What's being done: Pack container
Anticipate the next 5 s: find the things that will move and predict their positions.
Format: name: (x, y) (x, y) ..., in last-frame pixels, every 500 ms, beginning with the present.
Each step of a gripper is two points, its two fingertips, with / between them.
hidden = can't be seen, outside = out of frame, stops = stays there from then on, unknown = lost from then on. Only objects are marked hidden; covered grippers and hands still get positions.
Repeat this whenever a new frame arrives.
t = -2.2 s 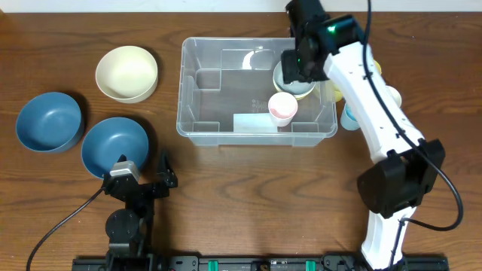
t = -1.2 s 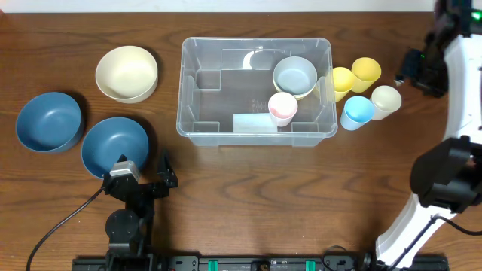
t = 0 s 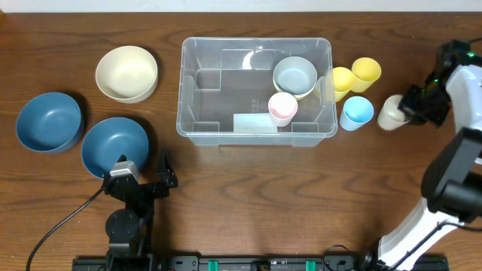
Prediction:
cream cup: (394, 112) (359, 55) (291, 81) (286, 94) (282, 108) stops
yellow cup: (365, 75) (365, 75) hidden (365, 75) (365, 75) (365, 75) (365, 75) (364, 76) (369, 81) (395, 63) (318, 64)
robot's right gripper: (407, 120)/(407, 120) (370, 59)/(371, 60) (302, 86)/(302, 86) (299, 95)/(299, 95) (290, 96)/(307, 96) (344, 42)/(384, 50) (373, 63)/(405, 76) (369, 77)/(392, 86) (381, 85)/(381, 85) (413, 66)/(413, 66) (332, 60)/(332, 60)

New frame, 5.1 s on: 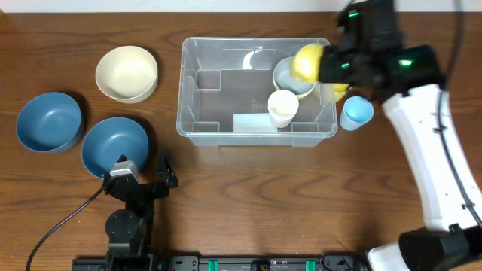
yellow cup: (308, 64) (290, 90) (282, 104) stops
light blue cup: (356, 113) (356, 113) (356, 113) (356, 113) (356, 113) (355, 113) (355, 119) (376, 99) (349, 94) (302, 97) (282, 100)
robot's right gripper: (322, 66)/(322, 66) (302, 98)/(302, 98) (287, 99)/(314, 98) (352, 86)/(383, 93) (361, 115)/(388, 124) (358, 118)/(379, 126) (370, 124)/(370, 124) (392, 114)/(392, 114) (354, 80)/(354, 80) (304, 89)/(304, 89) (286, 96)/(304, 96)

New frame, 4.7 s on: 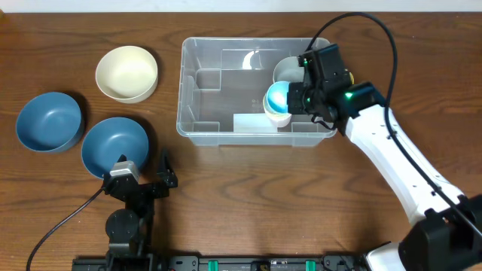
yellow cup: (340, 84) hidden (340, 84) (340, 84) (340, 87) (349, 92) (329, 84) (303, 76) (292, 82) (299, 72) (291, 85)
robot's right gripper: (292, 96)/(298, 96) (290, 92)/(311, 94) (341, 67)/(367, 76) (342, 83)/(362, 91) (348, 93)/(357, 96) (361, 98)/(361, 98) (379, 68)/(379, 68) (309, 81)/(309, 81) (308, 70)/(310, 70) (313, 77)/(313, 77) (306, 83)/(306, 83)

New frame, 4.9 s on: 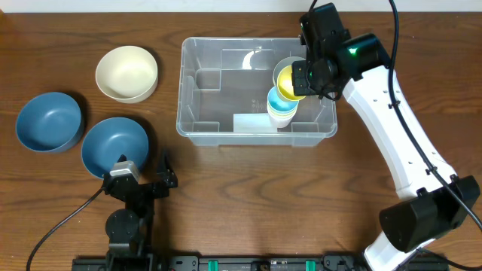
yellow cup: (291, 84) (289, 86) (286, 91) (282, 98) stops
robot's left gripper: (125, 155)/(163, 149) (125, 155)/(163, 149) (125, 155)/(163, 149) (125, 155)/(163, 149) (125, 155)/(163, 149) (125, 155)/(163, 149) (125, 155)/(163, 149) (125, 155)/(163, 149) (121, 162)/(162, 158) (107, 145)/(152, 140) (127, 136)/(165, 135)
robot's right gripper: (307, 83)/(307, 83) (304, 84)/(304, 84) (303, 86)/(303, 86) (293, 87)/(310, 86) (333, 66)/(367, 71) (408, 70)/(451, 91) stops

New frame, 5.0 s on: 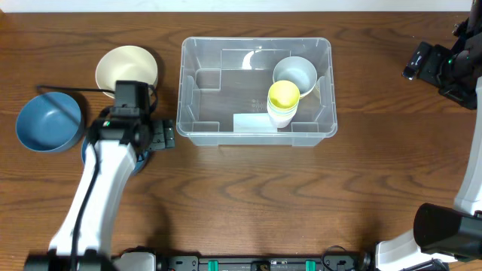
dark blue bowl: (115, 148) (114, 148) (111, 153) (115, 150) (118, 112) (172, 76) (216, 54) (224, 88) (227, 101) (233, 103) (233, 103)
robot's left gripper: (127, 136)/(165, 135) (139, 145)/(155, 144) (143, 145)/(144, 144) (141, 139)/(142, 139) (136, 110)/(136, 110) (186, 57)/(187, 57) (243, 66)/(244, 67) (252, 92)/(252, 92) (245, 97)/(256, 100) (234, 79)/(252, 84) (127, 51)/(161, 49)

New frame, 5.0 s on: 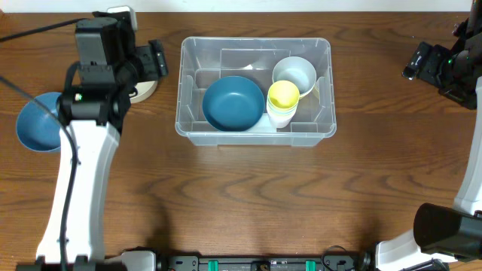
cream bowl: (127, 74) (127, 74) (127, 74) (119, 86) (105, 54) (160, 57) (214, 84) (226, 94) (227, 100) stops
robot's left gripper: (127, 51)/(161, 49) (136, 70)/(167, 72) (145, 88)/(165, 90) (151, 88)/(152, 88) (137, 50)/(138, 50) (228, 67)/(228, 67) (249, 97)/(249, 97) (240, 94)/(258, 103) (170, 54)/(194, 59) (77, 70)/(109, 64) (67, 106)/(95, 96)

